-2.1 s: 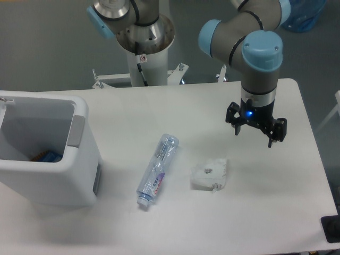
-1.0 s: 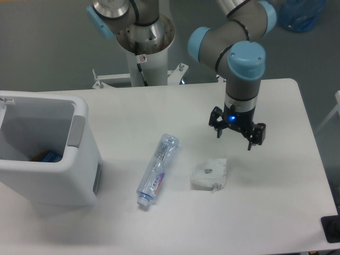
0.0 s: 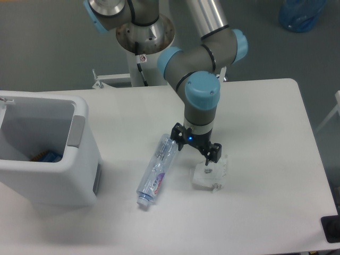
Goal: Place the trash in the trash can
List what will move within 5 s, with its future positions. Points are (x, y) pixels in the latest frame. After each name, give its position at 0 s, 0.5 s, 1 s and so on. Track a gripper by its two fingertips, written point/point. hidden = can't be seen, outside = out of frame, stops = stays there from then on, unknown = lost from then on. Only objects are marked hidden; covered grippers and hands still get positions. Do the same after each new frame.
white plastic wrapper: (209, 174) (209, 175) (208, 178) (202, 179) (196, 180) (153, 164) (100, 143) (55, 128) (44, 140) (54, 155) (54, 155)
gripper: (205, 164)/(180, 150) (216, 166)/(191, 154) (204, 169)/(204, 169) (211, 169)/(211, 169) (209, 173)/(209, 173) (178, 145)/(178, 145) (121, 123)/(121, 123) (60, 108)/(60, 108) (64, 110)/(25, 89) (153, 148)/(115, 135) (191, 172)/(159, 163)

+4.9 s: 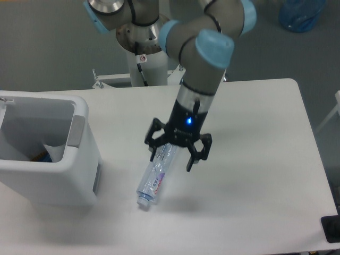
clear plastic bottle: (158, 169) (158, 169) (158, 169) (158, 169) (158, 169) (159, 166) (165, 162) (166, 148) (140, 136) (94, 122) (52, 131)
gripper: (186, 169)/(153, 160) (174, 190)/(144, 182) (158, 201)/(130, 191) (157, 203)/(130, 193) (149, 204)/(139, 200) (145, 201)/(145, 201) (154, 202)/(154, 202) (163, 183)/(163, 183) (136, 175)/(136, 175) (85, 150)/(85, 150) (14, 160)/(14, 160)

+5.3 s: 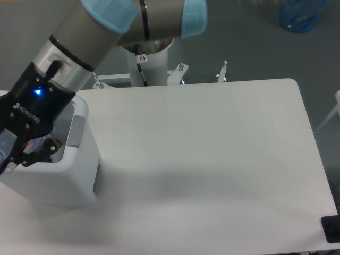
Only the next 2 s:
clear plastic bottle: (24, 140) (49, 146) (50, 150) stops
gripper: outside (12, 178)/outside (97, 181)/(49, 156) (196, 188)/(154, 177) (235, 178)/(198, 172)

